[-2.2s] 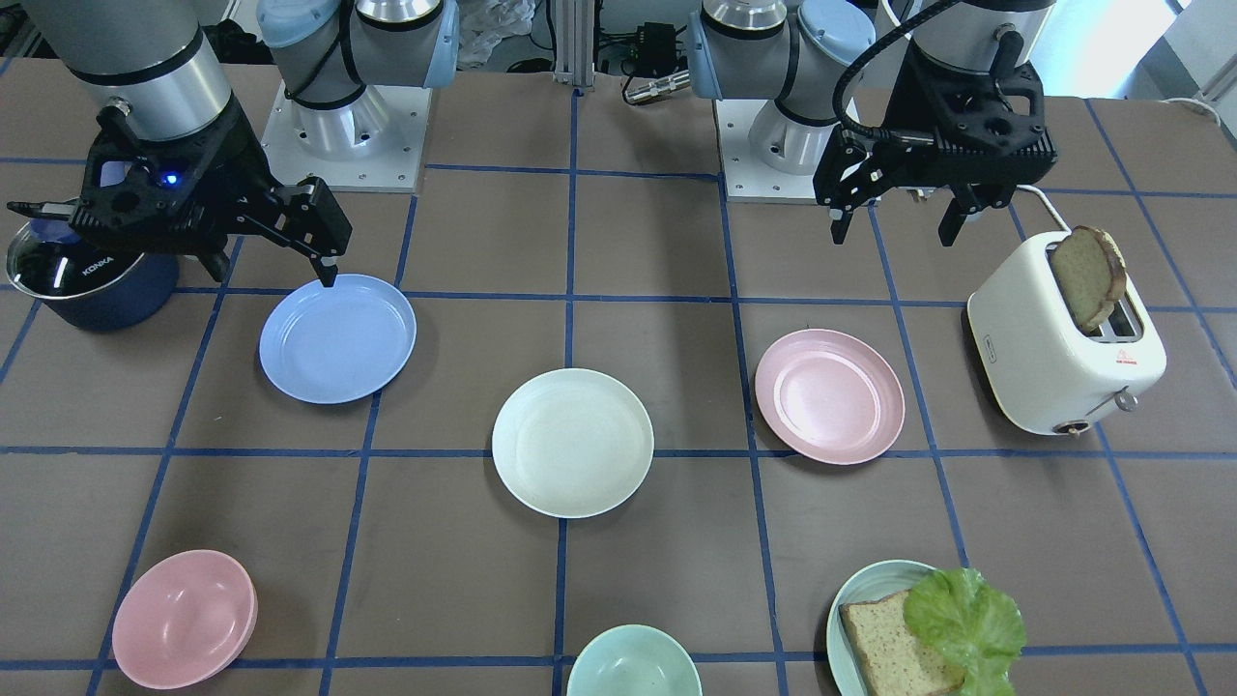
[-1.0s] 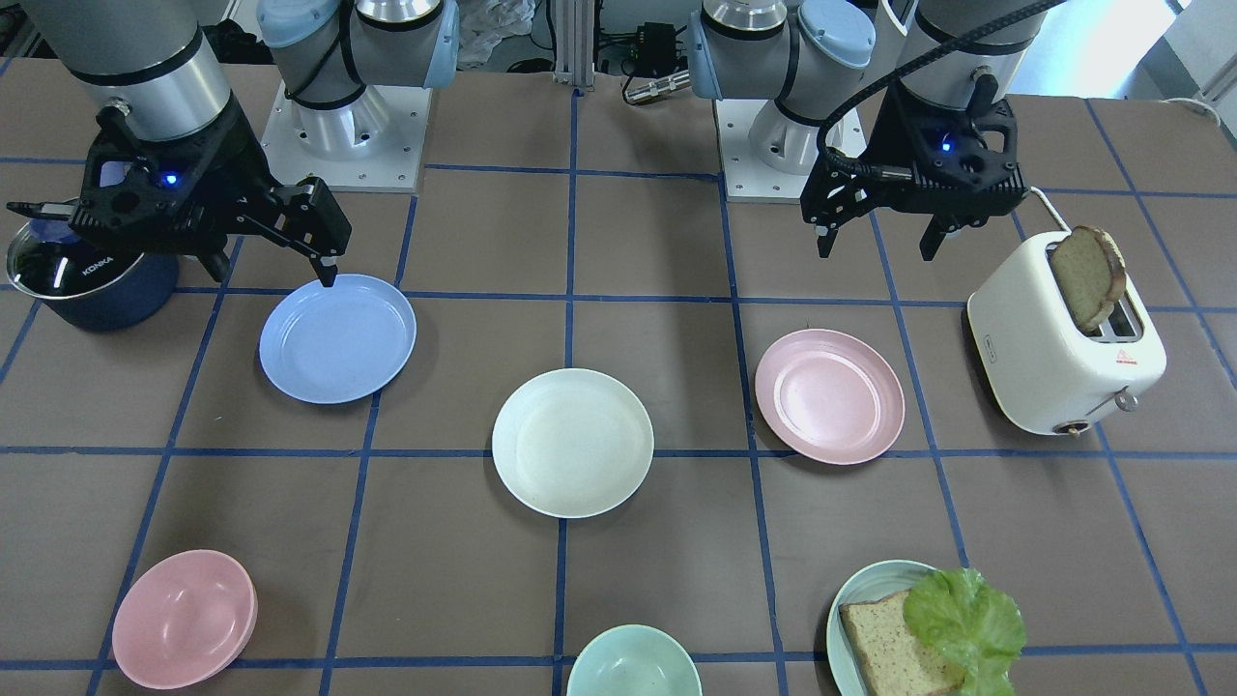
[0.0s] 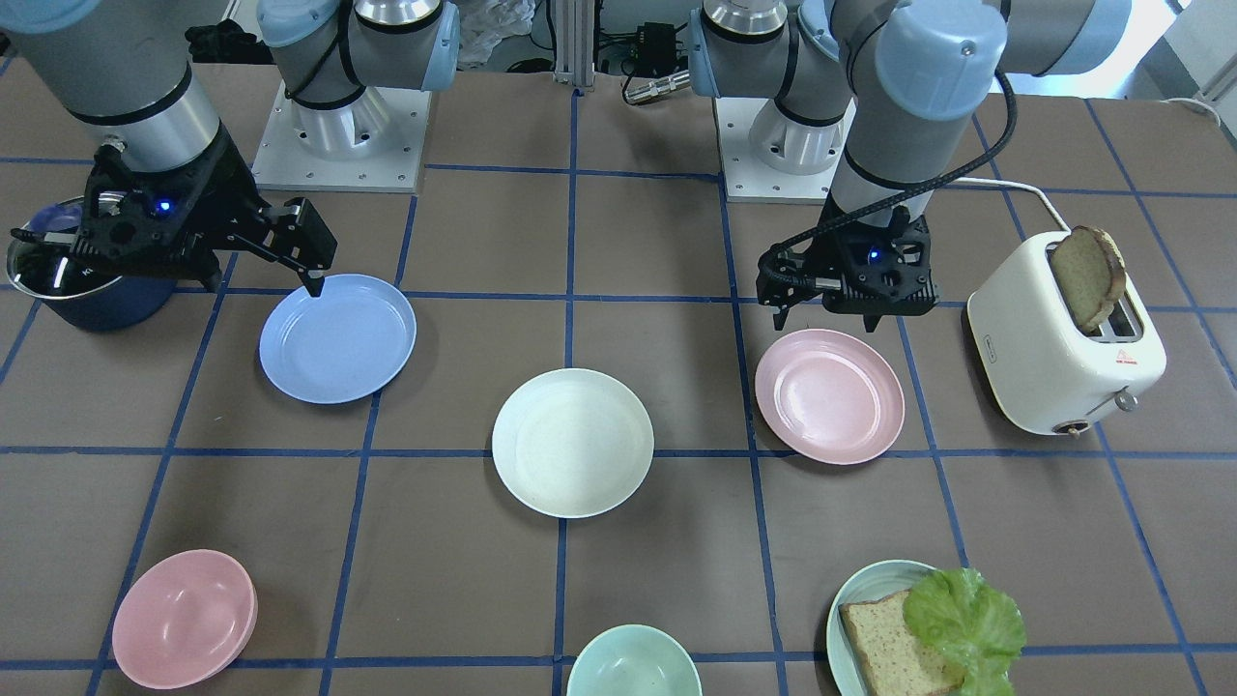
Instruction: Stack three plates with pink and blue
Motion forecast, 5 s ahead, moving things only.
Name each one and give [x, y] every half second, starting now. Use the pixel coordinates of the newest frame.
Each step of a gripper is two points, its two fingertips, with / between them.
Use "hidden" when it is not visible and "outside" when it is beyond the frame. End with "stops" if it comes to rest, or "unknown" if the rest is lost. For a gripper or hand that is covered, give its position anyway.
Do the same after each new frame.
blue plate: [338, 338] [338, 338] [338, 338] [338, 338] [338, 338] [339, 340] [340, 343] [334, 345] [318, 347] [297, 349] [278, 352]
pink plate: [829, 396] [829, 396] [829, 396] [829, 396] [829, 396] [829, 396] [829, 396] [832, 399] [840, 408] [850, 422] [832, 436]
robot's left gripper: [865, 325]/[783, 324] [829, 356]/[753, 354] [811, 358]/[745, 357] [794, 365]/[745, 365] [788, 373]/[745, 374] [785, 383]/[749, 385] [781, 389]/[747, 390] [777, 400]/[749, 401] [776, 408]/[770, 408] [779, 418]/[776, 418] [772, 426]/[768, 426]
robot's right gripper: [315, 288]/[222, 283] [294, 327]/[213, 320] [315, 339]/[245, 335] [306, 330]/[244, 330] [300, 332]/[250, 330] [292, 338]/[251, 337] [286, 340]/[264, 340] [273, 338]/[270, 338] [254, 337]/[251, 337] [220, 338]/[218, 338] [199, 340]/[196, 340]

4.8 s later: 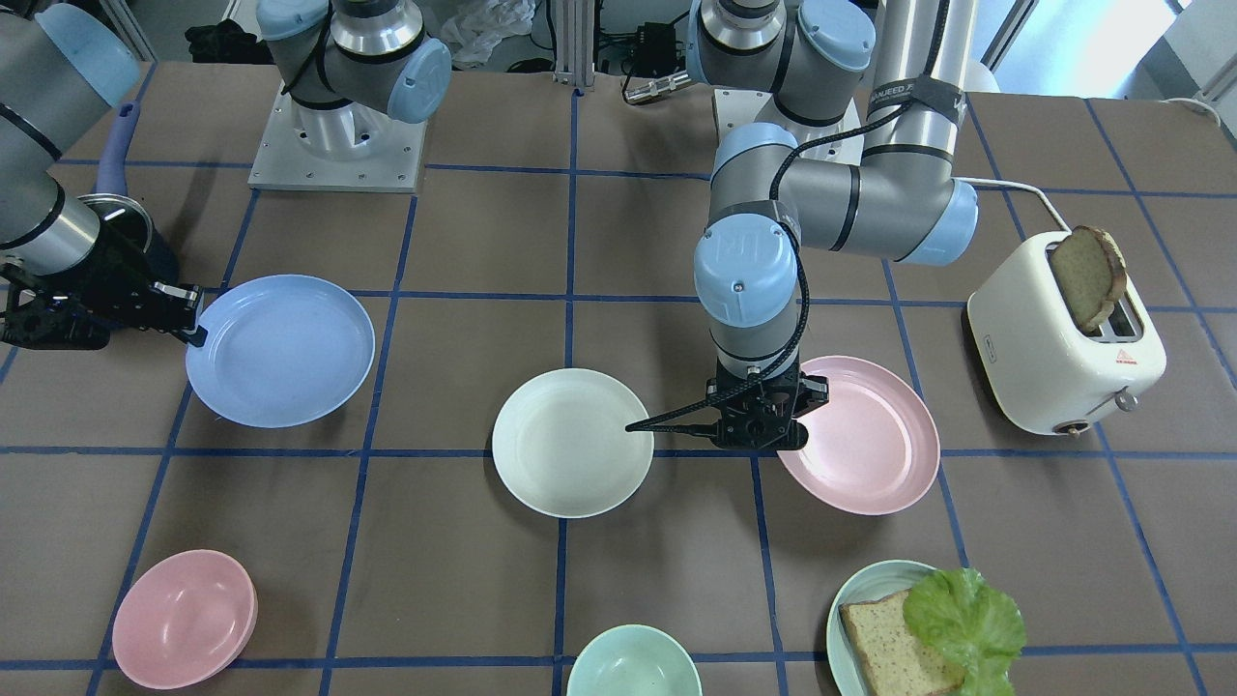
blue plate: [280, 350] [273, 355] [266, 361] [262, 363] [260, 363] [259, 363] [258, 363] [257, 363] [258, 363] [259, 362] [279, 371]
pink plate: [856, 435] [792, 439] [727, 443] [674, 438] [632, 425] [594, 417] [582, 417] [578, 422] [577, 428] stops
robot's left gripper: [777, 424]/[773, 424] [743, 425]/[739, 425] [649, 429]/[645, 429] [573, 419]/[570, 419] [532, 410]/[529, 411] [513, 412]/[509, 412] [510, 410]/[507, 410] [509, 417]/[506, 417] [506, 425]/[503, 425] [510, 428]/[502, 428] [523, 419]/[479, 420]
robot's right gripper: [203, 339]/[200, 339] [195, 342]/[193, 342] [185, 349]/[182, 349] [182, 350]/[180, 350] [178, 350]/[175, 349] [178, 348]/[175, 348] [176, 348]/[173, 348] [175, 348]/[172, 348] [177, 348]/[174, 348] [179, 347]/[176, 347] [186, 351]/[183, 351]

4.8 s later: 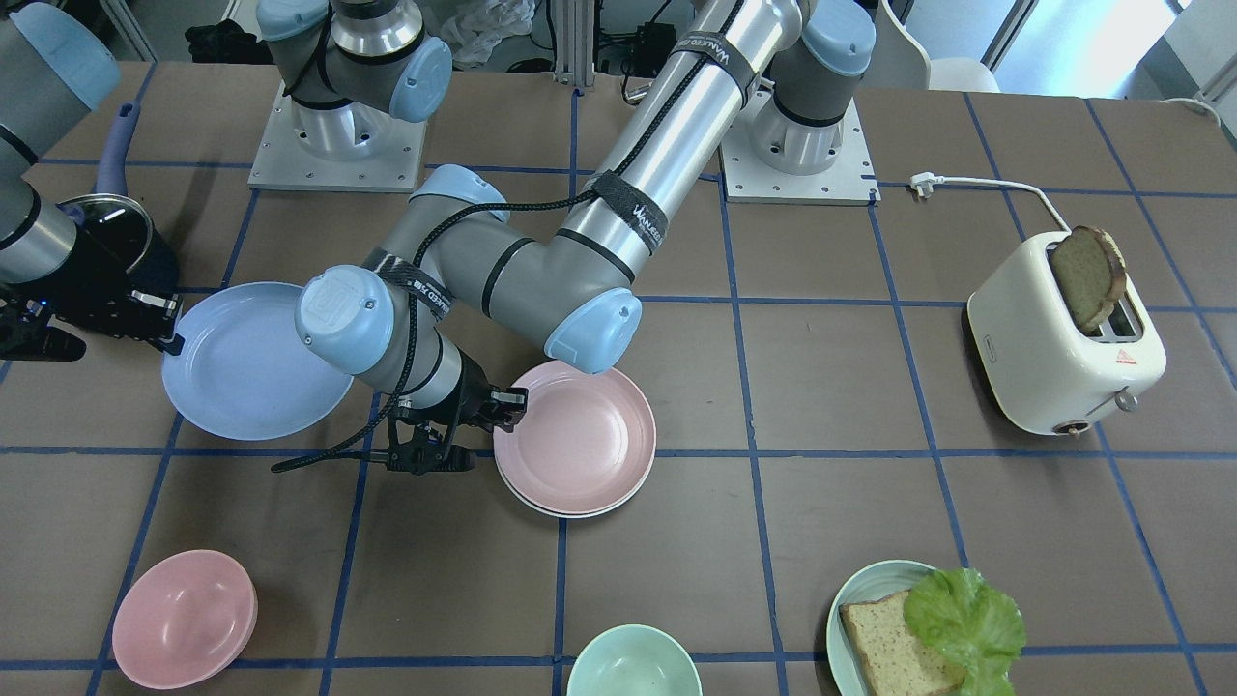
blue plate: [259, 362] [314, 387] [371, 410] [443, 415] [510, 421] [545, 429] [572, 435] stops
robot's left gripper: [515, 425]/[493, 426] [533, 399]/[458, 403] [583, 362]/[488, 371] [677, 330]/[572, 338] [768, 287]/[666, 299] [841, 250]/[745, 260] [865, 214]/[778, 222] [853, 209]/[760, 212] [833, 218]/[740, 216] stops
robot's right gripper: [181, 348]/[179, 348] [200, 357]/[197, 357] [285, 389]/[282, 389] [366, 398]/[363, 398] [446, 388]/[443, 387] [483, 387]/[480, 386] [501, 400]/[472, 393] [469, 416]/[394, 400] [411, 355]/[321, 350] [345, 256]/[244, 263] [346, 250]/[245, 260]

